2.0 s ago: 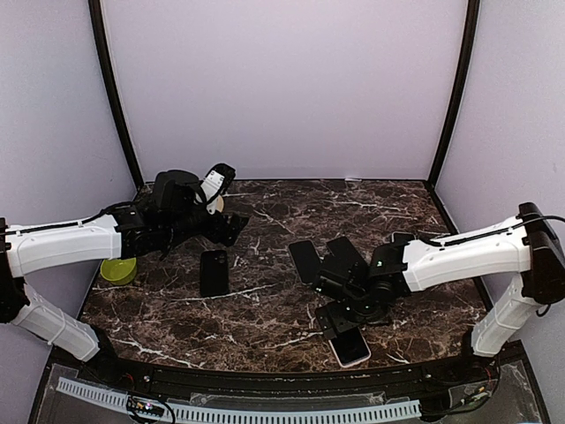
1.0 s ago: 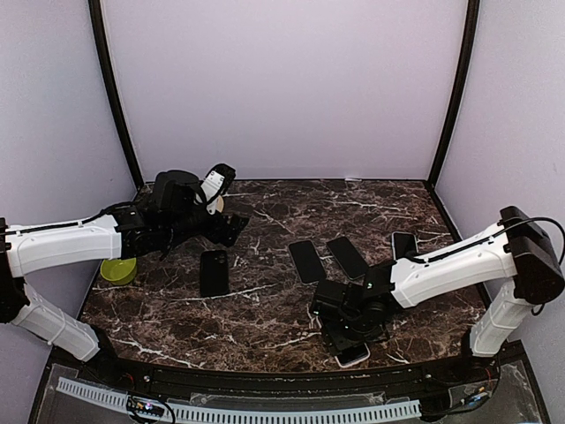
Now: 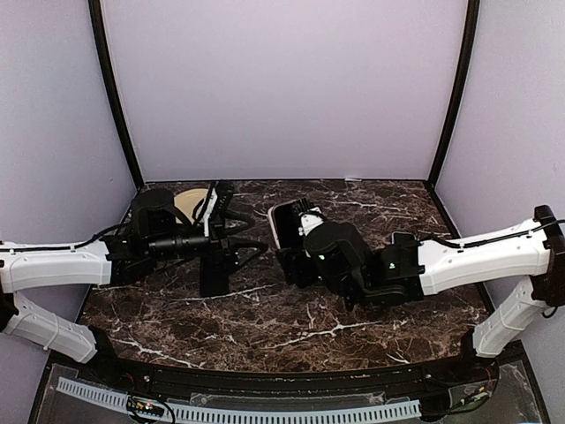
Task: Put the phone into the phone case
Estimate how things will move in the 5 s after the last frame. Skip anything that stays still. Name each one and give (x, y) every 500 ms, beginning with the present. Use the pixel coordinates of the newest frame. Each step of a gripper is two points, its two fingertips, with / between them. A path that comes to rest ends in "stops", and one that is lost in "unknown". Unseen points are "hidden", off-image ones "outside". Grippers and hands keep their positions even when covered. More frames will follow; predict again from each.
black-screen phone: (292, 234) (273, 233) (262, 232) (261, 233) (266, 258) (277, 290) (275, 292) (275, 292) (277, 293) (280, 294) (291, 292)
pink phone case: (292, 234) (273, 233) (261, 232) (261, 233) (266, 258) (276, 290) (274, 292) (274, 292) (276, 293) (280, 293) (290, 291)
robot's left gripper: (254, 223)/(266, 247) (251, 219)/(259, 236) (250, 220)/(255, 230) (254, 226)/(257, 231) (262, 249)/(265, 254) (274, 285)/(276, 290) (271, 287)/(274, 292) (271, 284)/(275, 291) (274, 284)/(276, 288) (277, 288)/(278, 292) (286, 278)/(286, 283)
robot's right gripper: (278, 253)/(309, 240) (255, 250)/(287, 232) (249, 253)/(281, 234) (245, 255)/(276, 235) (268, 274)/(302, 240) (277, 255)/(310, 228) (262, 267)/(293, 240) (260, 266)/(291, 240) (259, 265)/(290, 240) (285, 259)/(305, 224) (316, 304)/(318, 266)

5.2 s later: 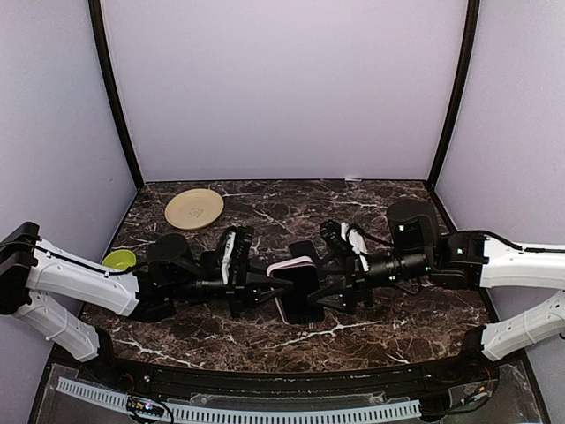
black-screen phone: (297, 291) (300, 289) (316, 299) (330, 320) stops
pink phone case: (296, 290) (299, 288) (315, 299) (330, 320) stops
robot's left gripper: (292, 281)/(292, 285) (296, 277)/(296, 282) (291, 266)/(298, 287) (281, 287)/(293, 304) (293, 313)/(302, 324) (301, 319)/(308, 328) (306, 326)/(311, 332) (311, 328)/(314, 332) stops
robot's right gripper: (309, 300)/(313, 271) (302, 295)/(302, 291) (319, 306)/(320, 302) (330, 321)/(333, 320) (327, 318)/(334, 316) (335, 312)/(351, 307) (342, 314)/(347, 312) (341, 315)/(342, 315) (341, 317)/(342, 317) (339, 323)/(347, 320) (350, 337)/(357, 334)

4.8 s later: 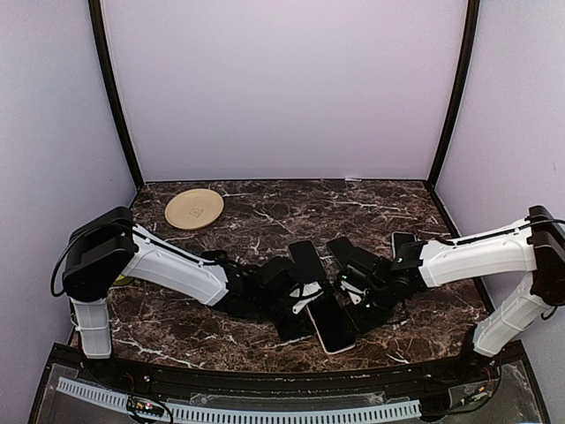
robot's left gripper: (311, 327)/(314, 333) (311, 329)/(314, 335) (310, 330)/(314, 336) (303, 308)/(307, 315) (276, 288)/(283, 295) (279, 294)/(286, 300) (296, 308)/(302, 315) (297, 311)/(303, 318) (297, 311)/(302, 317) (297, 308)/(303, 315) (281, 291)/(287, 298)
robot's right gripper: (346, 332)/(357, 328) (352, 338)/(353, 338) (352, 340)/(352, 340) (330, 331)/(358, 318) (314, 337)/(349, 323) (318, 326)/(351, 312) (334, 304)/(344, 300) (337, 308)/(338, 308) (338, 312)/(338, 312) (335, 310)/(340, 308) (315, 327)/(350, 313)

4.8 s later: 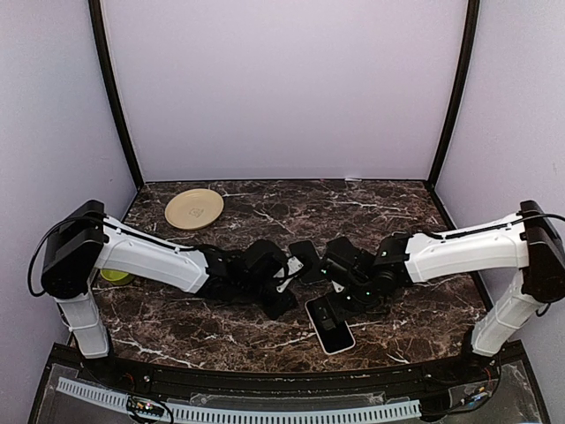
black-screen phone: (330, 324) (330, 324) (328, 319) (316, 294) (297, 271) (295, 265) (293, 278) (289, 295) (289, 304) (289, 303) (288, 295)
pink phone case: (330, 324) (330, 324) (328, 319) (316, 294) (297, 271) (295, 265) (293, 278) (289, 295) (289, 304) (289, 303) (288, 295)
robot's left gripper: (289, 297)/(295, 304) (275, 291)/(281, 297) (274, 291)/(281, 298) (270, 273)/(288, 286) (275, 250)/(284, 256) (285, 255)/(288, 257) (287, 265)/(289, 267) (281, 283)/(281, 288) (282, 292)/(282, 298) (282, 291)/(282, 297) (280, 282)/(280, 288)
robot's right gripper: (319, 320)/(352, 306) (312, 340)/(347, 325) (317, 335)/(345, 324) (305, 310)/(333, 297) (283, 288)/(312, 270) (282, 287)/(312, 268) (286, 292)/(321, 265) (310, 293)/(316, 250) (299, 289)/(299, 276) (296, 289)/(297, 275) (293, 298)/(292, 293)

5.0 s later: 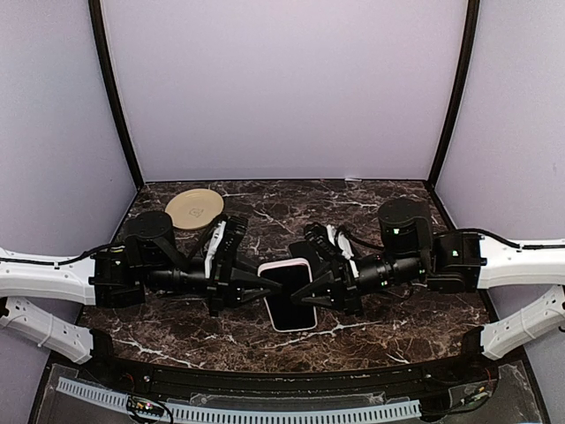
black-screen phone: (288, 295) (289, 294) (327, 295) (366, 296) (378, 296) (383, 300) (385, 301) (385, 301) (389, 304) (395, 307) (396, 307)
pink phone case: (288, 295) (289, 294) (327, 295) (366, 296) (378, 296) (383, 300) (385, 301) (385, 301) (389, 304) (395, 307) (396, 307)
robot's left gripper: (280, 282)/(280, 288) (281, 275)/(281, 280) (267, 243)/(281, 273) (243, 239)/(268, 263) (243, 243)/(267, 266) (242, 242)/(267, 265) (242, 242)/(266, 265) (241, 243)/(266, 265) (241, 244)/(265, 266) (239, 241)/(263, 263) (197, 234)/(223, 241)
robot's right gripper: (292, 298)/(292, 293) (293, 298)/(293, 293) (322, 269)/(324, 266) (371, 284)/(374, 284) (375, 292)/(383, 292) (376, 294)/(392, 292) (372, 291)/(404, 286) (365, 294)/(396, 287) (373, 296)/(400, 290) (378, 299)/(410, 291) (362, 258)/(396, 250)

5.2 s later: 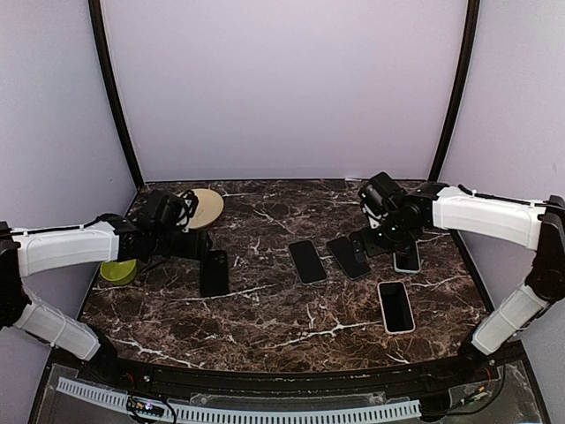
black phone case: (214, 273) (214, 273) (215, 277) (232, 273) (253, 262) (259, 257) (290, 262) (331, 313) (338, 327) stops
robot's left gripper: (191, 242)/(212, 245) (195, 266)/(211, 267) (207, 267)/(208, 267) (217, 265)/(218, 265) (240, 242)/(241, 242) (244, 235)/(245, 235) (229, 234)/(257, 246) (217, 233)/(245, 244) (229, 225)/(256, 239) (213, 209)/(244, 222) (209, 210)/(242, 223)
robot's right gripper: (354, 254)/(388, 245) (353, 265)/(387, 254) (352, 265)/(385, 253) (341, 264)/(375, 252) (273, 253)/(295, 242) (263, 255)/(267, 252) (294, 257)/(296, 256) (340, 316)/(342, 316) (343, 310)/(358, 306) (332, 253)/(362, 242) (335, 262)/(362, 252)

